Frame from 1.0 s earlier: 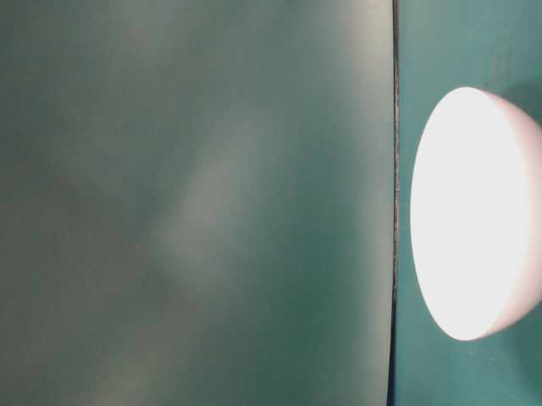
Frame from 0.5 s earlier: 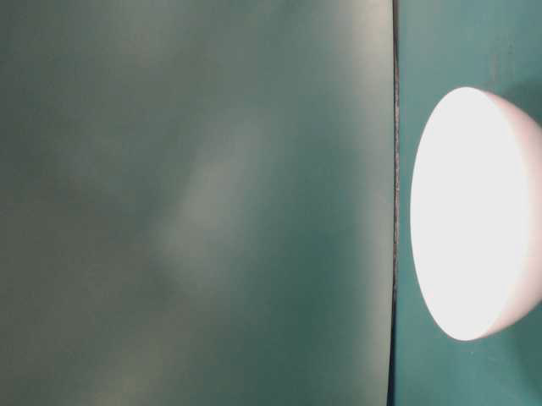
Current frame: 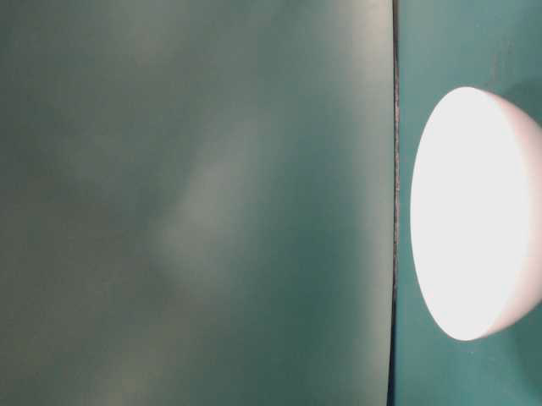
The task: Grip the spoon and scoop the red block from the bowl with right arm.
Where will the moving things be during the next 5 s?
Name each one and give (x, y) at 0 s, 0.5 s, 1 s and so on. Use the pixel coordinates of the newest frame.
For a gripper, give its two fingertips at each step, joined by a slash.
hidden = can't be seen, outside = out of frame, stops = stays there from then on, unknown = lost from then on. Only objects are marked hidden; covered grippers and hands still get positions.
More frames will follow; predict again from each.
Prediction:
pink plastic spoon: hidden hidden hidden hidden hidden (461, 37) (420, 79) (439, 108) (458, 137) (469, 157) (465, 162)
small red block: hidden hidden hidden hidden hidden hidden hidden hidden hidden (517, 252) (505, 248)

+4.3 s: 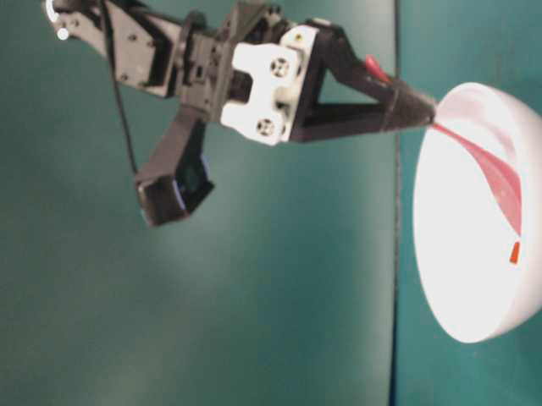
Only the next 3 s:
pink plastic spoon: (470, 156) (466, 160) (462, 165) (438, 167) (360, 157) (281, 148) (217, 140)
small red block: (522, 254) (510, 250) (498, 246) (462, 238) (378, 225) (294, 212) (225, 201)
black robot gripper: (432, 124)/(436, 108) (430, 128)/(436, 113) (428, 132)/(435, 117) (408, 129)/(418, 114) (331, 113)/(344, 101) (254, 97)/(270, 88) (191, 85)/(209, 77)

